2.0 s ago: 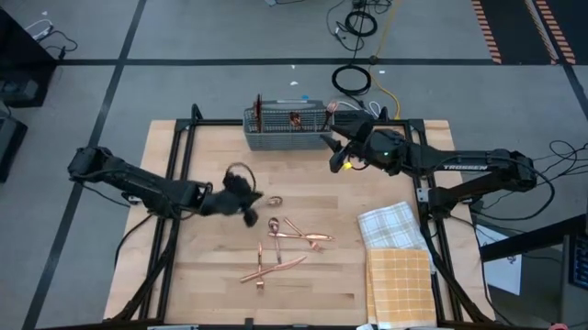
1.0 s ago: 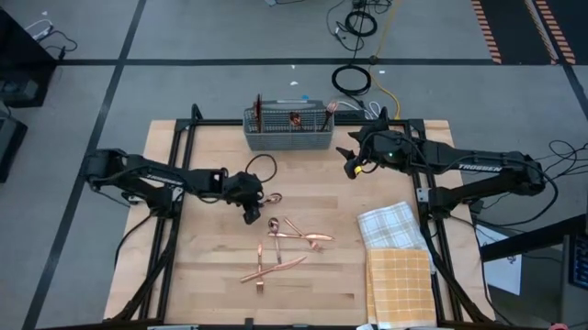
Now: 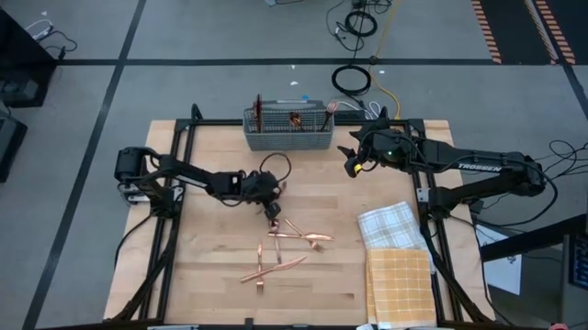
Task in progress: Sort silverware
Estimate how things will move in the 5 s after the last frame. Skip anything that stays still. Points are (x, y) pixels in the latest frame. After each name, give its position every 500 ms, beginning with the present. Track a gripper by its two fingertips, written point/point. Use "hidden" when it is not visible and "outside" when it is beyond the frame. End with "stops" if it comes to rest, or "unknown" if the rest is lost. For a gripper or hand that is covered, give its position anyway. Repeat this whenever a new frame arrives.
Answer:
copper spoon: (272, 198) (288, 122) (295, 110) (301, 109) (300, 108) (301, 116) (301, 122) (300, 124) hidden hidden hidden
robot's left gripper: (279, 196)/(279, 196) (297, 121)/(297, 121) (298, 103)/(298, 103) (306, 107)/(306, 107) (302, 104)/(302, 104) (304, 112)/(304, 112) (308, 118)/(311, 120) (313, 123)/(316, 126) (314, 128)/(315, 131) (310, 123)/(311, 126) (308, 121)/(311, 130)

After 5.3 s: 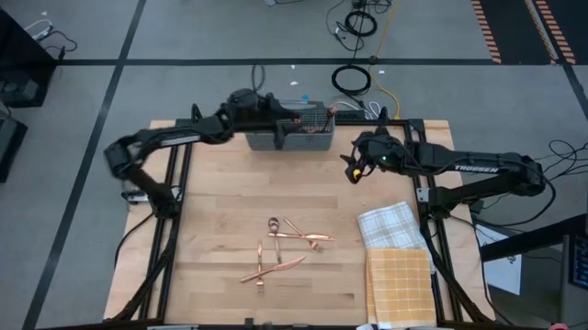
copper spoon: (276, 238) (276, 238) (276, 238) (276, 238) (277, 238) (280, 238) (282, 238) (284, 236) (284, 167) (283, 108) (292, 109)
robot's left gripper: (300, 115)/(303, 125) (261, 184)/(260, 195) (260, 219)/(254, 230) (271, 223)/(279, 229) (268, 224)/(278, 226) (271, 228)/(281, 229) (284, 226)/(288, 226) (291, 223)/(292, 223) (289, 160)/(289, 160) (287, 100)/(288, 101) (296, 101)/(296, 101)
robot's right gripper: (340, 155)/(350, 143) (337, 169)/(345, 157) (319, 191)/(324, 179) (327, 205)/(333, 192) (329, 210)/(334, 197) (330, 217)/(333, 202) (330, 218)/(334, 204) (330, 218)/(334, 204) (329, 212)/(335, 198) (332, 213)/(338, 200) (333, 217)/(339, 203)

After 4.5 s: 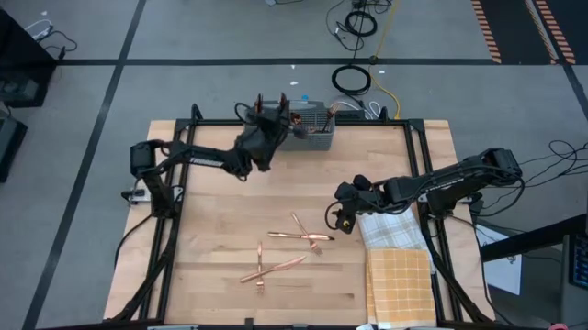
copper spoon: (283, 108) (292, 109) (302, 115) (300, 125) stops
copper fork: (307, 235) (307, 235) (307, 235) (307, 235) (307, 235) (307, 235) (307, 235) (307, 235) (306, 235) (306, 231) (322, 206)
robot's left gripper: (287, 100)/(288, 101) (296, 101)/(296, 101) (307, 108)/(308, 109) (306, 114)/(310, 116) (303, 110)/(309, 112) (303, 132)/(308, 137) (249, 170)/(254, 177) (240, 192)/(243, 200) stops
robot's right gripper: (332, 213)/(338, 200) (333, 217)/(339, 203) (335, 223)/(341, 209) (335, 224)/(341, 210) (336, 228)/(341, 214) (336, 227)/(341, 213) (308, 235)/(314, 222) (306, 238)/(314, 225) (307, 244)/(315, 233) (312, 238)/(312, 237) (325, 208)/(325, 208)

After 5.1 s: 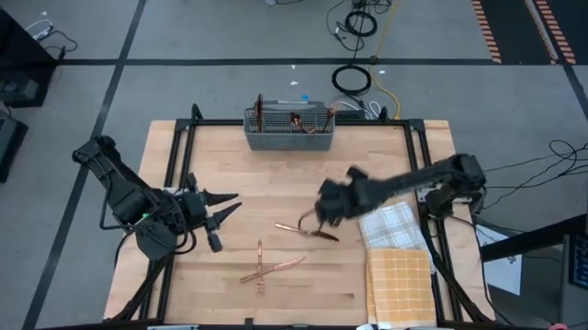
copper fork: (329, 197) (336, 134) hidden hidden hidden hidden hidden (331, 120) stops
robot's right gripper: (335, 193)/(335, 193) (360, 127)/(360, 127) (349, 114)/(349, 114) (347, 118)/(347, 118) (348, 123)/(344, 118) (347, 114)/(347, 107) (315, 209)/(316, 201) (303, 240)/(303, 227) (301, 242)/(303, 227) (306, 233)/(307, 226) (307, 229)/(307, 229)

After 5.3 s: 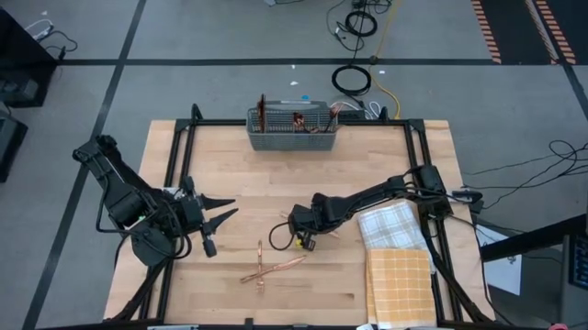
copper knife: (310, 225) (314, 198) (318, 172) (321, 158) (325, 158) (325, 158) (326, 158) (327, 160) (327, 167) stops
robot's right gripper: (305, 223)/(305, 223) (306, 201)/(306, 201) (313, 149)/(313, 148) (345, 159)/(345, 158) (344, 168)/(346, 154) (339, 165)/(341, 152) (342, 166)/(343, 156) (343, 167)/(343, 167) (337, 178)/(337, 178) (332, 178)/(337, 167) (335, 187)/(339, 177)

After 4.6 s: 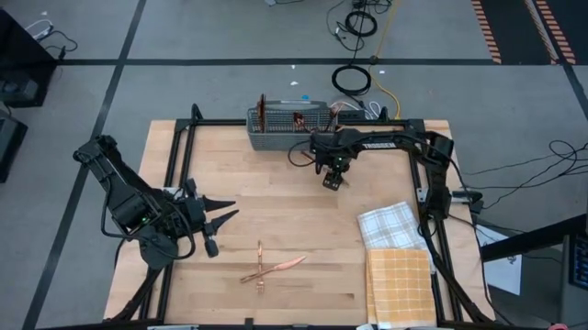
copper knife: (325, 169) (323, 171) (321, 174) (321, 175) (321, 175) (322, 175) (322, 180) (323, 185) stops
robot's right gripper: (333, 180)/(338, 168) (335, 185)/(338, 179) (334, 182)/(334, 182) (332, 179)/(332, 179) (319, 180)/(322, 170) (315, 175)/(319, 165) (321, 181)/(322, 180) (320, 186)/(320, 186) (318, 184)/(318, 184) (326, 188)/(326, 176) (321, 192)/(321, 181)

